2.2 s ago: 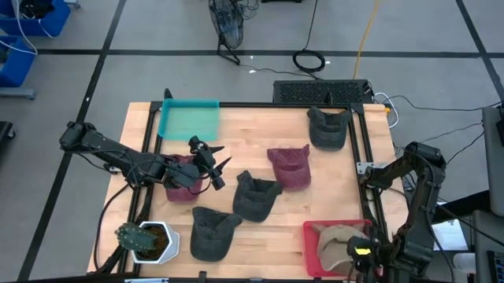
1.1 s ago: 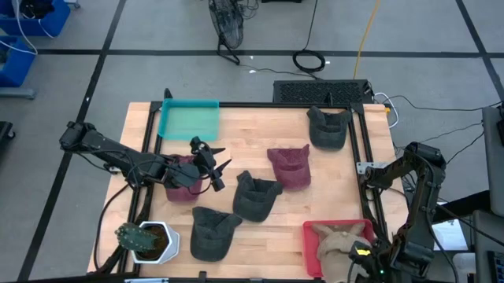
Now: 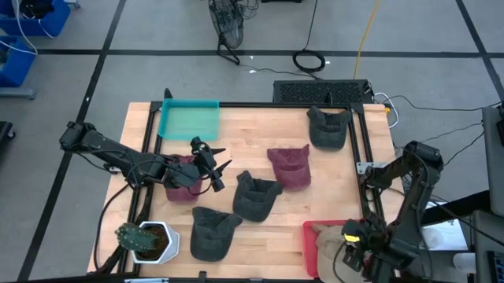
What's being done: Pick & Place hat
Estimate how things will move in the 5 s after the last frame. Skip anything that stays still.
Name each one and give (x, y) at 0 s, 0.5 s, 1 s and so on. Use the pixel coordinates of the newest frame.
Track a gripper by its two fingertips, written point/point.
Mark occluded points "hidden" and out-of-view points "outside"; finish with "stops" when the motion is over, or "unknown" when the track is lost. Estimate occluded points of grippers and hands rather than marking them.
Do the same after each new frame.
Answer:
robot's right gripper: (346, 242)/(353, 229) (343, 238)/(347, 227) (347, 235)/(347, 234) (337, 238)/(337, 237) (339, 236)/(339, 236) (359, 235)/(359, 234) (342, 228)/(342, 228) (334, 241)/(334, 240) (343, 250)/(343, 249) (339, 244)/(339, 242) (338, 232)/(337, 228)

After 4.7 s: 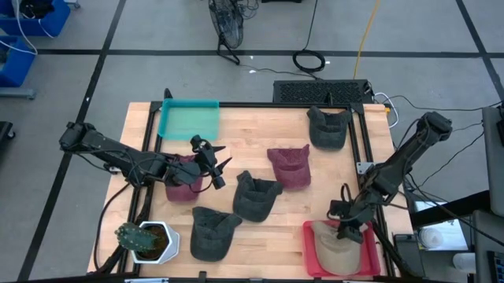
robot's left gripper: (227, 147)/(233, 157) (227, 145)/(233, 155) (227, 145)/(233, 155) (228, 146)/(234, 157) (228, 147)/(234, 157) (228, 152)/(233, 163) (233, 160)/(237, 172) stops
robot's right gripper: (339, 240)/(338, 238) (336, 228)/(337, 221) (333, 220)/(332, 212) (309, 200)/(308, 190) (307, 200)/(307, 191) (319, 238)/(320, 229) (337, 258)/(338, 252) (343, 250)/(345, 245) (343, 254)/(345, 249) (339, 251)/(340, 247) (306, 213)/(307, 208)

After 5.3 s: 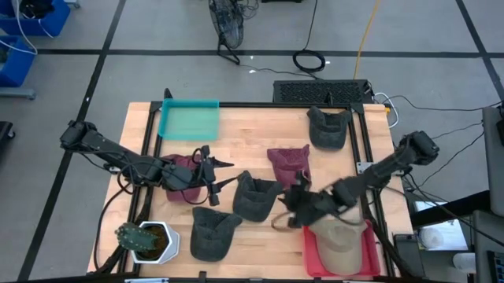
dark grey cap: (255, 197) (255, 197) (255, 197) (255, 197) (255, 197) (255, 197) (256, 197) (257, 197) (257, 194) (257, 192) (275, 210)
robot's left gripper: (236, 165)/(238, 178) (240, 165)/(242, 177) (245, 167)/(247, 179) (246, 180)/(247, 192) (240, 188)/(241, 201) (235, 181)/(236, 193) (235, 179)/(237, 192) (235, 177)/(237, 190) (236, 173)/(238, 186) stops
robot's right gripper: (277, 196)/(278, 192) (261, 188)/(262, 181) (265, 192)/(266, 183) (261, 198)/(263, 189) (242, 199)/(244, 190) (247, 193)/(249, 185) (252, 196)/(254, 188) (254, 199)/(256, 191) (257, 197)/(258, 193) (256, 193)/(256, 192) (268, 203)/(268, 201)

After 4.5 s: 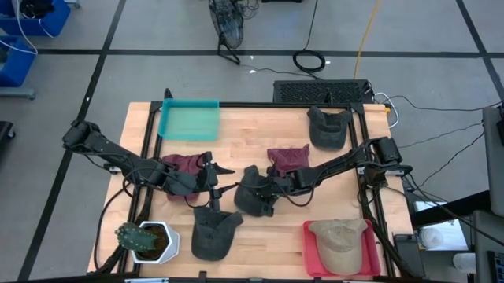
dark grey cap: (257, 192) (275, 210) (300, 233) (329, 253) (334, 251) (337, 250) stops
robot's right gripper: (256, 193)/(256, 192) (268, 203)/(268, 201) (306, 237)/(305, 235) (339, 262)/(338, 261) (343, 260)/(342, 259) (344, 251)/(344, 250) (343, 247)/(342, 246) (343, 254)/(343, 252) (343, 256)/(342, 249) (342, 253)/(341, 246) (320, 236)/(319, 229)

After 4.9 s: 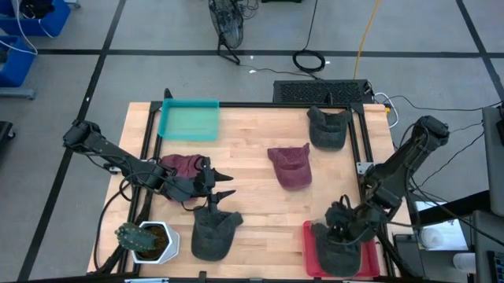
dark grey cap: (328, 128) (328, 128) (328, 128) (328, 128) (328, 128) (327, 128) (327, 127) (325, 136) (322, 147) (315, 175) (320, 206)
robot's left gripper: (235, 179)/(237, 191) (234, 182)/(236, 194) (233, 183)/(234, 195) (234, 174)/(235, 186) (232, 153)/(235, 165) (225, 136)/(229, 147) (228, 136)/(231, 147) (228, 137)/(231, 148) (228, 137)/(231, 147) (233, 142)/(237, 152) (234, 153)/(237, 163)
robot's right gripper: (327, 244)/(326, 237) (295, 202)/(296, 195) (299, 165)/(300, 161) (316, 131)/(321, 126) (325, 126)/(329, 119) (325, 128)/(329, 121) (325, 126)/(327, 123) (326, 124)/(326, 124) (324, 143)/(324, 143) (312, 166)/(312, 166) (319, 206)/(319, 206)

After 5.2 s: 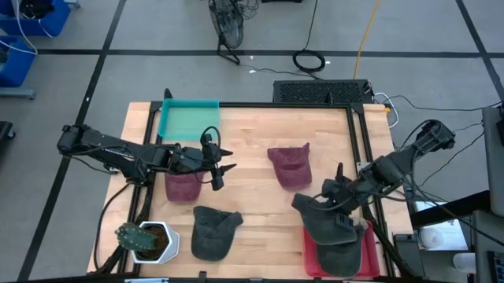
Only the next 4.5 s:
tan cap: (339, 245) hidden (339, 245) (339, 245) (339, 245) (336, 240) (334, 236) (332, 232) (328, 226) (328, 226)
dark grey cap: (339, 249) (339, 249) (339, 249) (339, 249) (339, 249) (335, 244) (333, 239) (331, 235) (327, 228) (327, 228)
dark grey cap: (325, 219) (344, 232) (355, 248) (346, 255) (344, 255) (337, 246) (334, 240) (332, 236) (327, 229) (327, 229)
red tray: (339, 248) (339, 248) (339, 248) (339, 248) (339, 248) (336, 243) (334, 239) (332, 236) (330, 230) (330, 230)
robot's right gripper: (327, 214)/(327, 214) (344, 226)/(344, 226) (354, 242)/(354, 241) (342, 252)/(342, 252) (343, 252)/(343, 252) (339, 250)/(339, 249) (328, 234)/(329, 234) (326, 235)/(326, 235) (321, 225)/(321, 225) (320, 227)/(321, 222)

